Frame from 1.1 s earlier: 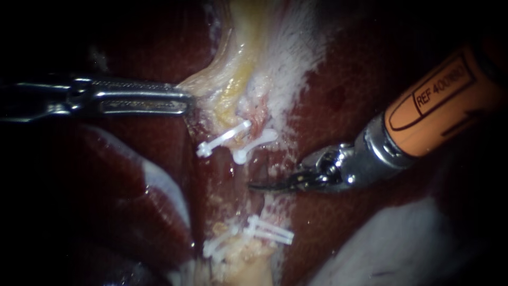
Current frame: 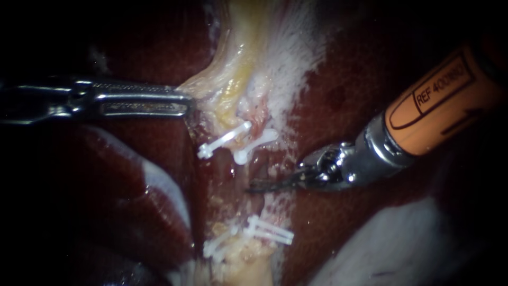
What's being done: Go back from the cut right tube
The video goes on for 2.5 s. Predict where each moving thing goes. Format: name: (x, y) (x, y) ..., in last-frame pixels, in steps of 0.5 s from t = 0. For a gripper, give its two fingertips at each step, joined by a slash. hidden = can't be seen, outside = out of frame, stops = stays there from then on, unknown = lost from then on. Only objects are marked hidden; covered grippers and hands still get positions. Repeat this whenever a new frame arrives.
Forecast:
left gripper (forceps): (193, 99)/(192, 109) (193, 101)/(192, 111) (190, 101)/(190, 111) (198, 107)/(199, 118) (210, 116)/(212, 126) (222, 124)/(224, 133)
right gripper (scissors): (245, 189)/(245, 191) (256, 178)/(261, 200) (289, 163)/(296, 199) (299, 156)/(308, 197) (303, 151)/(312, 194) (306, 146)/(317, 192)

